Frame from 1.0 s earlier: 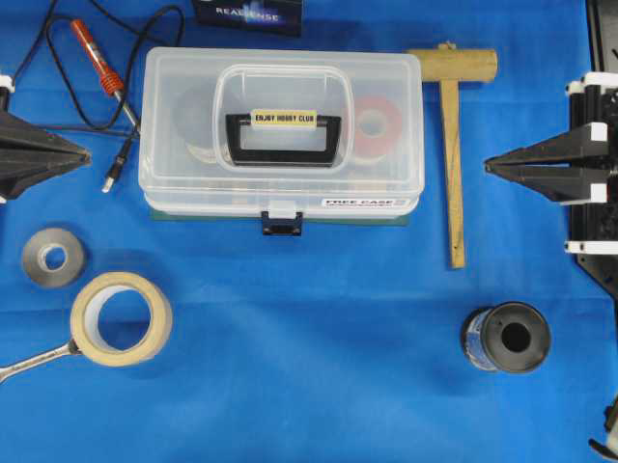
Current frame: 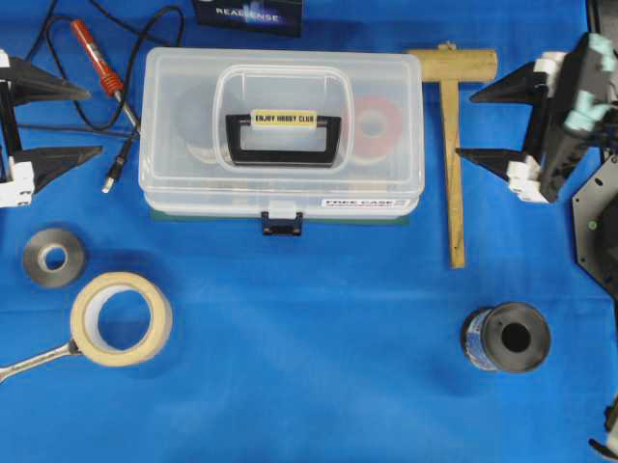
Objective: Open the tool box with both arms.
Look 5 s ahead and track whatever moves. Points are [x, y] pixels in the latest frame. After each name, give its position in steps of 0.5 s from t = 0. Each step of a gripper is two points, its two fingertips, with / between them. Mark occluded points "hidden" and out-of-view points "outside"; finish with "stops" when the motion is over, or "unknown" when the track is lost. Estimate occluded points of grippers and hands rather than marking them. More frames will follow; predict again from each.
clear plastic tool box: [282, 133] [282, 133] [282, 133] [282, 133] [282, 129] [280, 123] [281, 117] [283, 111] [284, 108] stops
robot's left gripper: [87, 89]/[104, 155] [108, 84]/[128, 144] [130, 89]/[149, 149] [133, 90]/[150, 151] [126, 77]/[145, 140] [112, 40]/[138, 102] [106, 17]/[136, 79] outside/[143, 43] outside/[152, 6] outside outside
robot's right gripper: [458, 153]/[479, 93] [437, 147]/[458, 90] [417, 146]/[437, 88] [414, 149]/[433, 91] [417, 140]/[437, 79] [421, 119]/[444, 57] [423, 97]/[450, 35] [428, 58]/outside [429, 21]/outside outside outside

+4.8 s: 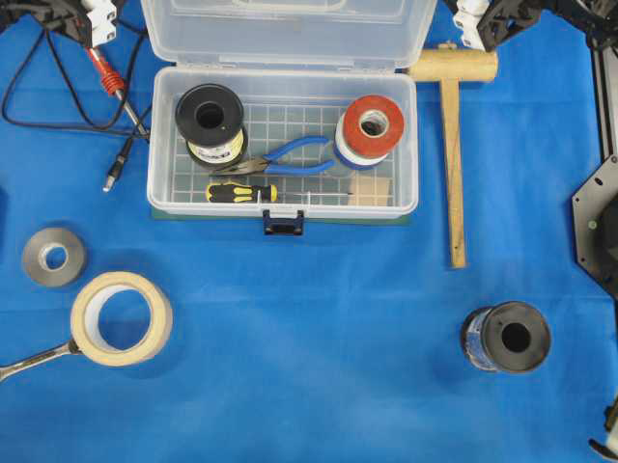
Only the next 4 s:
robot's left gripper: outside outside outside outside/[131, 43] [123, 118]/[129, 188] [107, 145]/[106, 216] [75, 153]/[72, 220] stops
robot's right gripper: outside outside outside [452, 54]/[488, 0] [433, 193]/[441, 123] [458, 224]/[459, 155] [501, 230]/[501, 162] stops

